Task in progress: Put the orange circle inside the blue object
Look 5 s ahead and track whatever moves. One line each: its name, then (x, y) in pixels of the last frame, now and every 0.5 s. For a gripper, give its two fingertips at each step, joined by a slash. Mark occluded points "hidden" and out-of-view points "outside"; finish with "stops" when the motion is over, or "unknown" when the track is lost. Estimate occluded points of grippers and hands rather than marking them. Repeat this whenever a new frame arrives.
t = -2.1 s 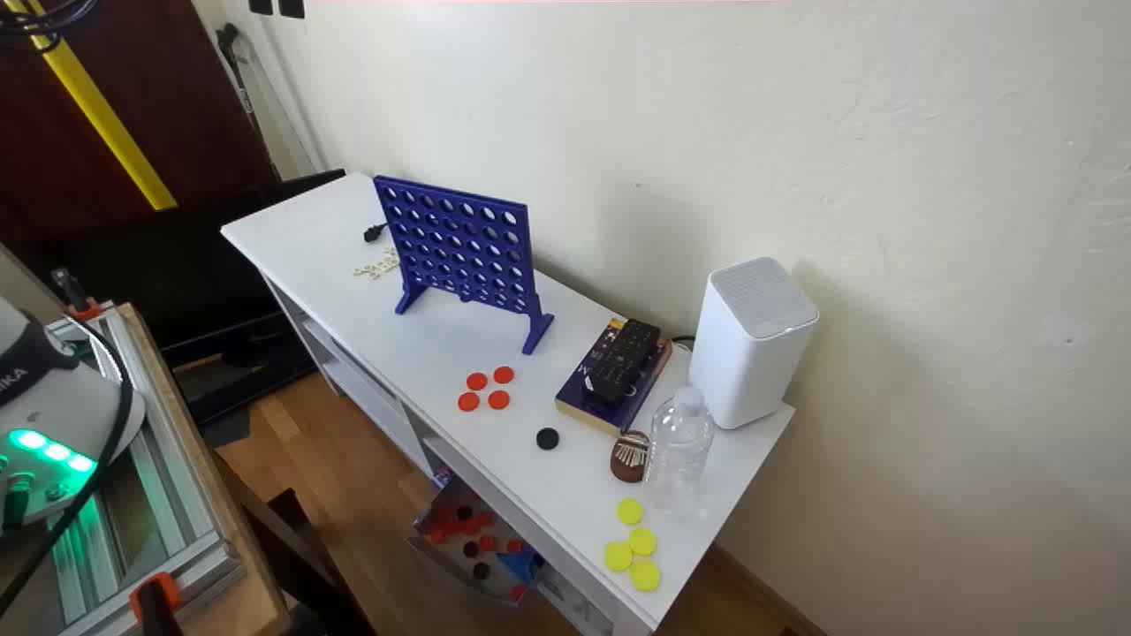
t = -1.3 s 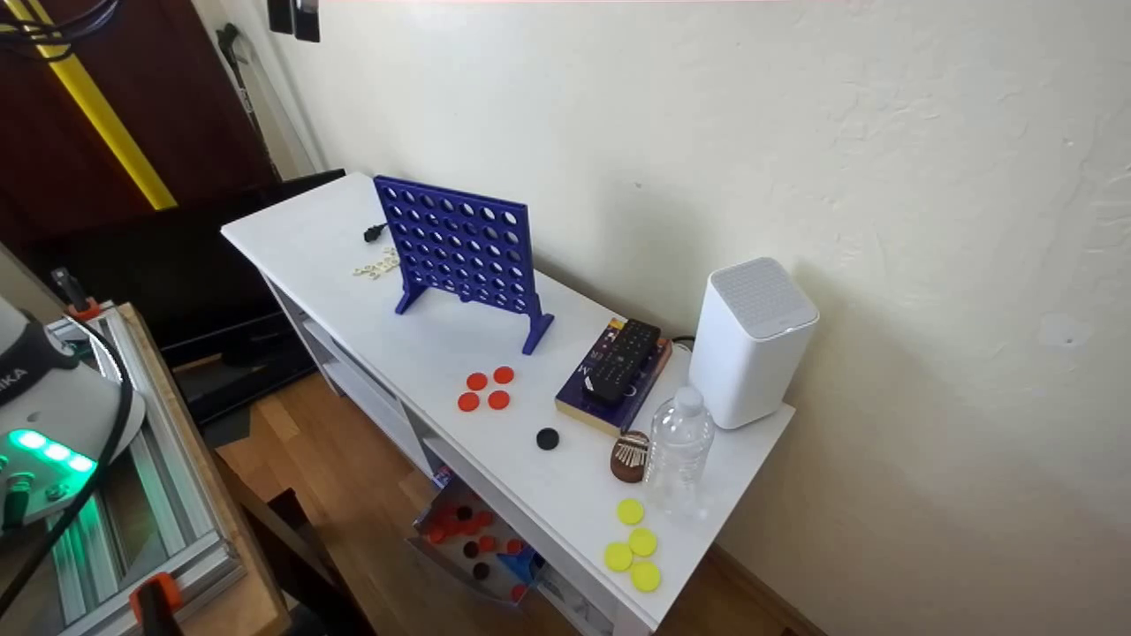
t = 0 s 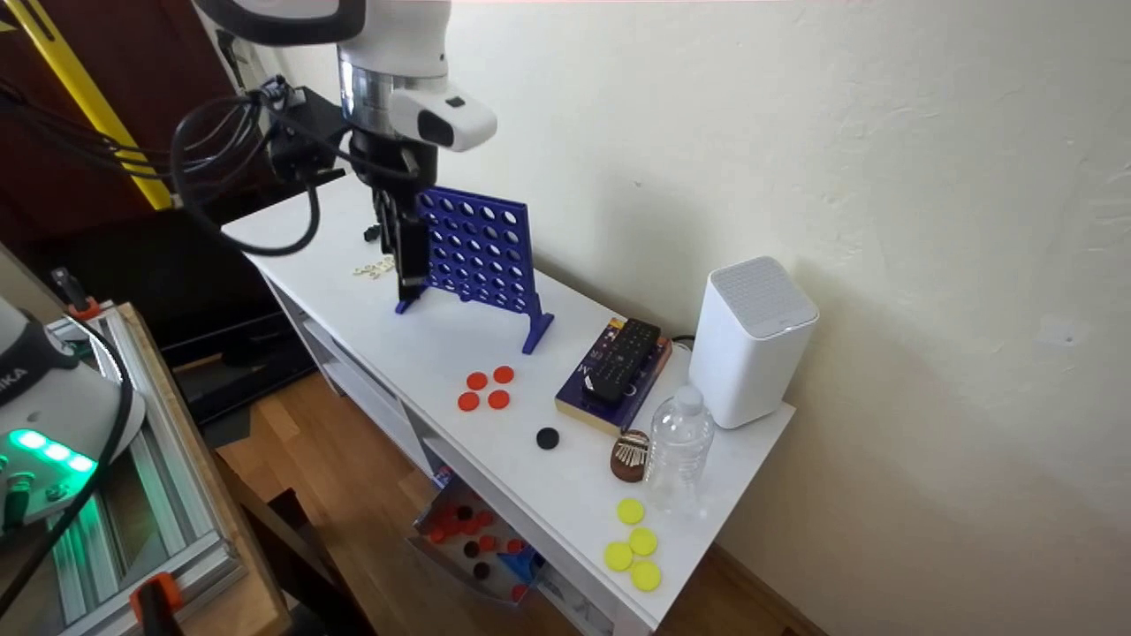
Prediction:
gripper: (409, 297)/(393, 255) (406, 347)/(395, 298) (413, 350)/(405, 301) (464, 371)/(455, 325) (488, 407)/(478, 363) (497, 427)/(485, 384) (506, 430)/(496, 386) stops

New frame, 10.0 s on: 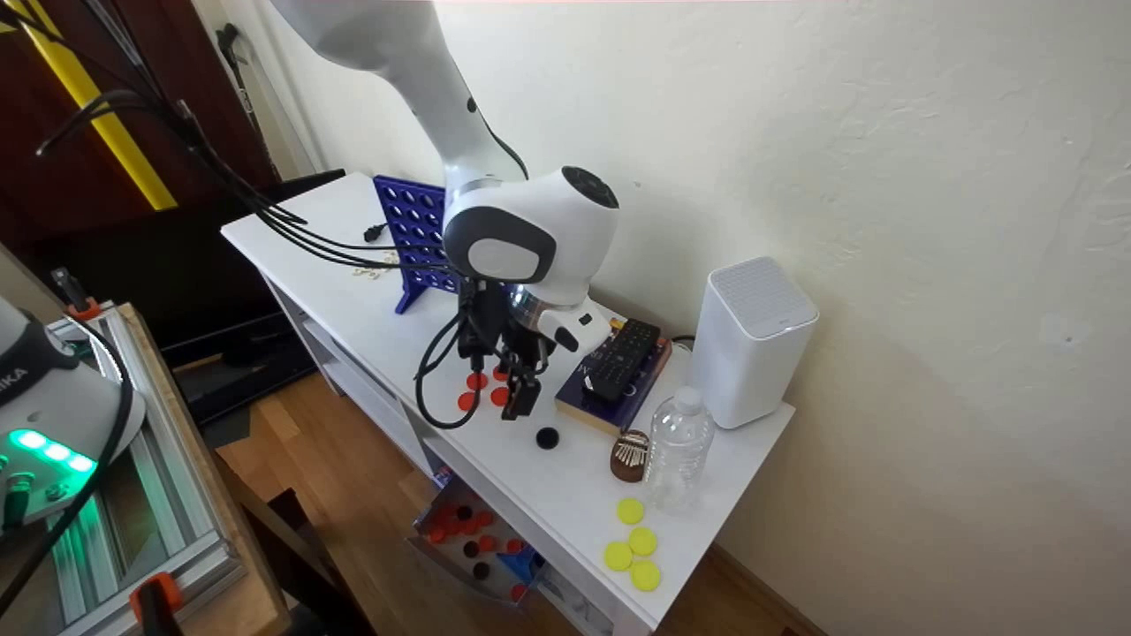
orange disc: (500, 396) (500, 396) (500, 396) (500, 396) (500, 396) (499, 398) (498, 400) (501, 401) (501, 389) (497, 367) (487, 325)
gripper: (506, 420)/(503, 378) (509, 421)/(506, 382) (510, 419)/(507, 385) (509, 418)/(507, 385) (508, 418)/(505, 385) (506, 418)/(503, 387) (503, 411)/(502, 395) (504, 411)/(502, 396) (512, 402)/(508, 386) (505, 378)/(498, 362) (494, 331)/(484, 315)

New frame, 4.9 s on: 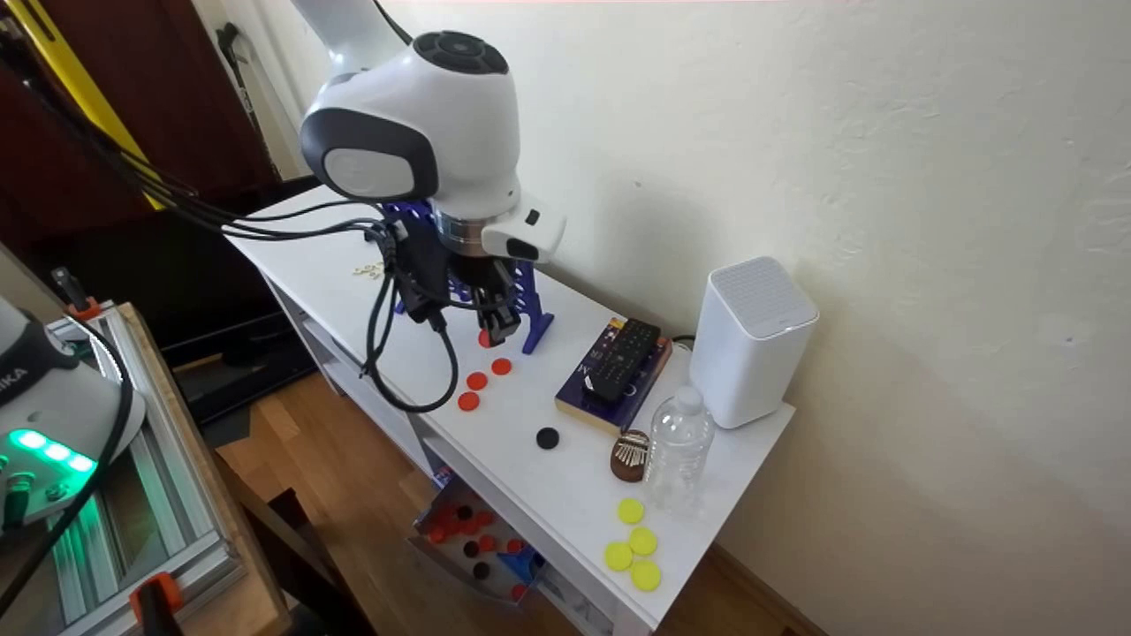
orange disc: (488, 337) (486, 291) (491, 260) (495, 223) (493, 205) (495, 195) (495, 194) (497, 193) stops
gripper: (496, 345)/(487, 329) (496, 296)/(485, 281) (503, 262)/(489, 249) (508, 223)/(491, 212) (505, 203)/(487, 194) (507, 195)/(488, 187) (507, 193)/(488, 185) (509, 192)/(490, 185) stops

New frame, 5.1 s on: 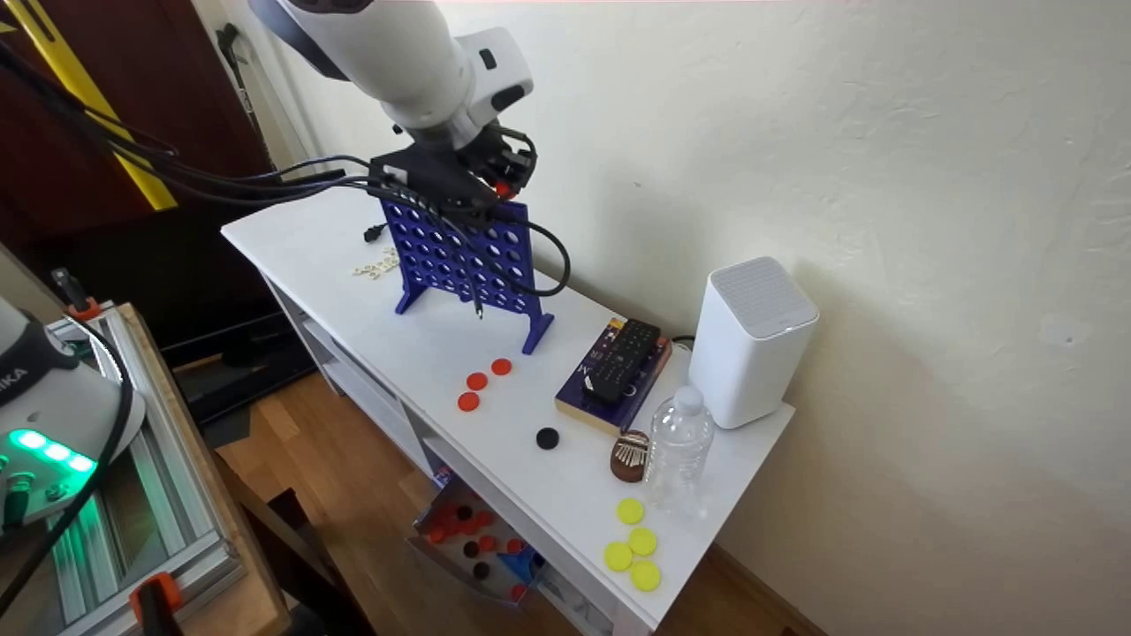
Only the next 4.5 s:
orange disc: (502, 187) (503, 190) (507, 193) (507, 195) (506, 200) (508, 225) (514, 262) (519, 298) stops
gripper: (516, 191)/(496, 185) (516, 192)/(496, 187) (520, 196)/(500, 190) (519, 196)/(499, 190) (518, 199)/(498, 193) (517, 202)/(497, 196) (521, 202)/(494, 194) (533, 204)/(478, 186) (540, 195)/(483, 177) (533, 203)/(479, 179)

